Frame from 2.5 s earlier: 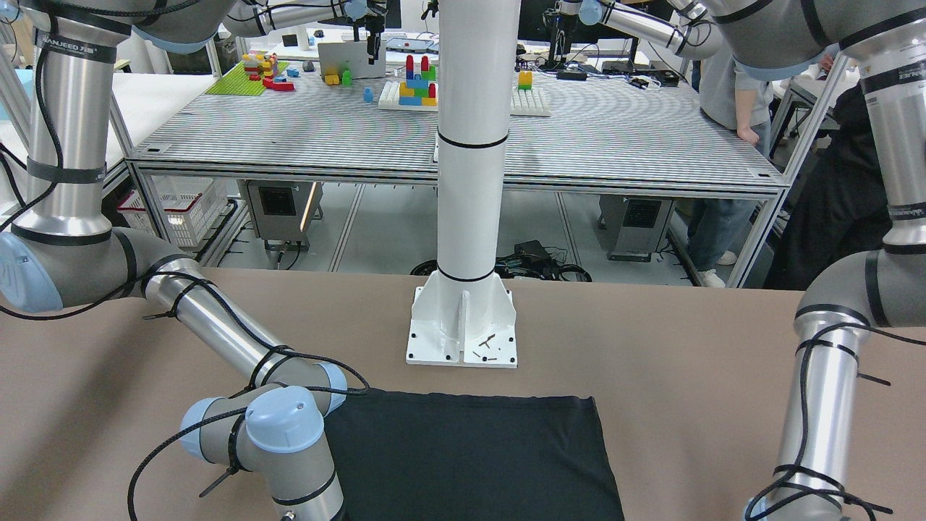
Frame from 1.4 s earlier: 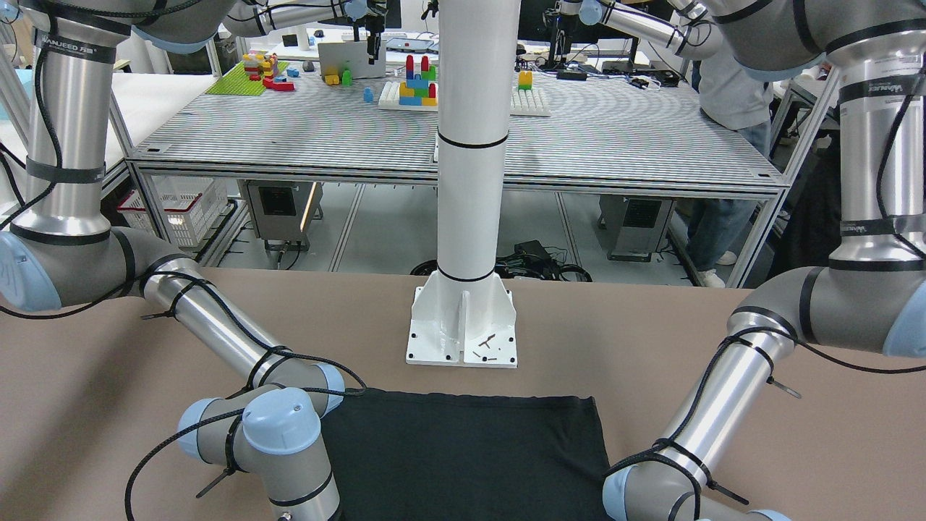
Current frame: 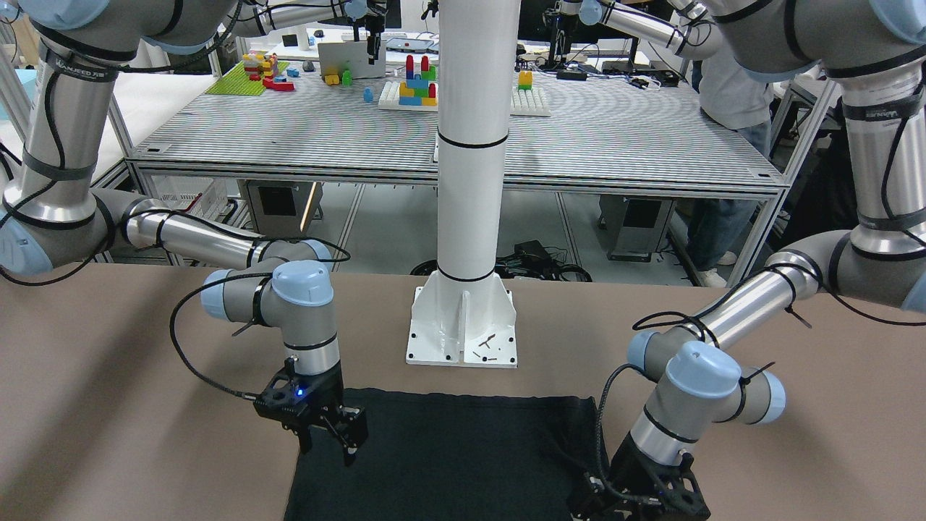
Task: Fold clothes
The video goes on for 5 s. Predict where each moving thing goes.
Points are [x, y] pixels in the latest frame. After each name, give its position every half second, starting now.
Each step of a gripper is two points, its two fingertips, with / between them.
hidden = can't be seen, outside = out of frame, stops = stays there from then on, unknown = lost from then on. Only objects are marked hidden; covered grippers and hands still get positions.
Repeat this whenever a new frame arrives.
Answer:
left gripper: [307, 452]/[349, 465] [307, 398]/[334, 407] [305, 388]/[329, 392] [310, 386]/[325, 388] [315, 385]/[321, 387] [316, 384]/[322, 385] [317, 383]/[323, 384] [318, 382]/[324, 384] [318, 382]/[324, 384] [320, 374]/[326, 376] [323, 356]/[329, 358]
right gripper: [573, 520]/[619, 520] [598, 492]/[642, 509] [598, 492]/[642, 509] [601, 474]/[642, 487] [606, 453]/[642, 462] [600, 433]/[628, 440] [592, 413]/[613, 419] [586, 395]/[599, 400] [588, 398]/[596, 400] [589, 391]/[595, 392] [589, 371]/[595, 373]

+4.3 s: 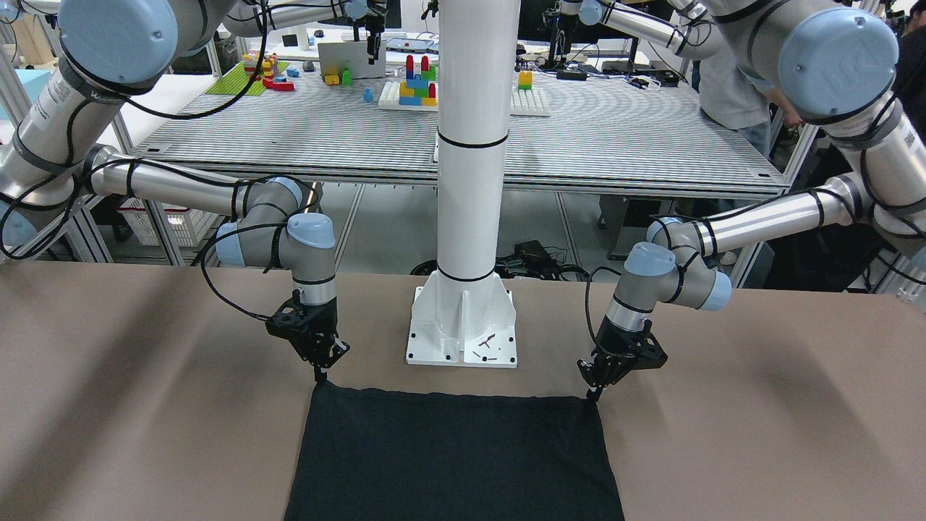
dark cloth garment: [454, 460] [454, 454] [451, 458] [442, 482] [434, 501] hidden hidden hidden hidden hidden hidden
left gripper: [318, 382]/[324, 384] [322, 364]/[328, 365] [313, 372]/[319, 373] [281, 433]/[288, 434] [255, 482]/[262, 483] outside outside outside outside outside outside
right gripper: [589, 399]/[595, 401] [589, 379]/[595, 381] [598, 390]/[604, 391] [624, 462]/[632, 463] [645, 520]/[654, 520] outside outside outside outside outside outside

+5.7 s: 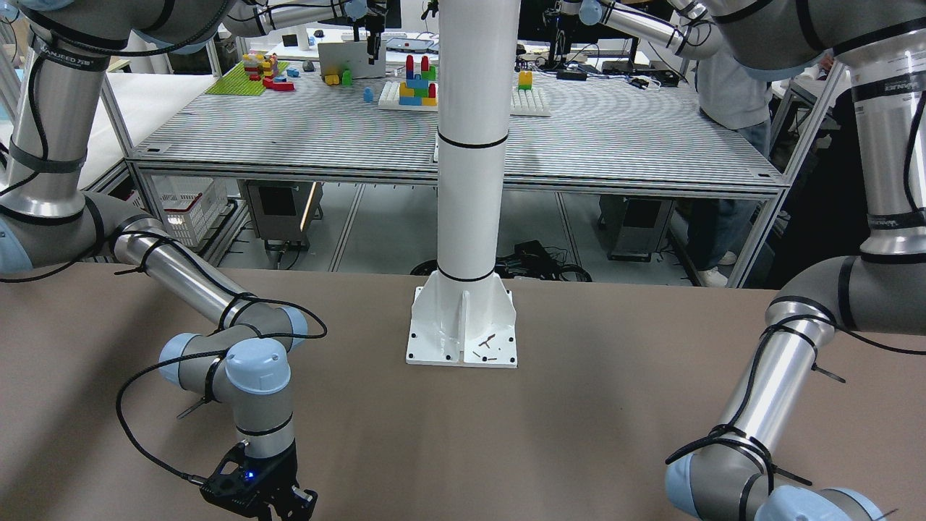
dark cloth garment: hidden hidden hidden hidden [383, 466] [388, 460] [394, 454] [395, 453] [395, 453] [399, 454] [408, 458]
left gripper: [265, 520]/[294, 520] [272, 520]/[289, 520] [284, 513]/[291, 513] [320, 431]/[326, 431] [351, 362]/[357, 361] [361, 348]/[369, 349] [371, 334]/[381, 337] [369, 344]/[379, 349] [362, 349]/[374, 357] [351, 353]/[370, 362] [335, 364]/[366, 368]
right gripper: outside outside outside outside outside outside [584, 520]/[616, 520] [581, 507]/[609, 510] [577, 499]/[598, 504] [576, 498]/[592, 504] outside

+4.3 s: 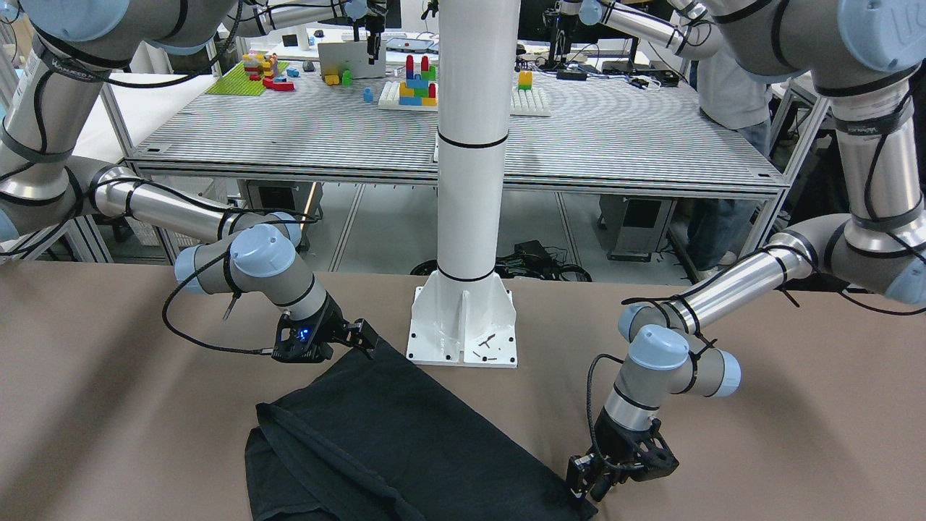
dark cloth garment: [395, 453] [404, 456] [414, 460] [422, 464] [427, 470] [430, 473] [430, 473] [430, 473] [430, 472] [430, 470] [417, 465]
left gripper: [357, 349]/[372, 359] [342, 359]/[368, 366] [326, 370]/[364, 372] [315, 382]/[360, 383] [310, 398]/[355, 399] [326, 418]/[368, 418] [368, 442]/[400, 440] [382, 446]/[402, 444] [375, 447]/[387, 445] [358, 449]/[366, 447] [345, 427]/[352, 426]

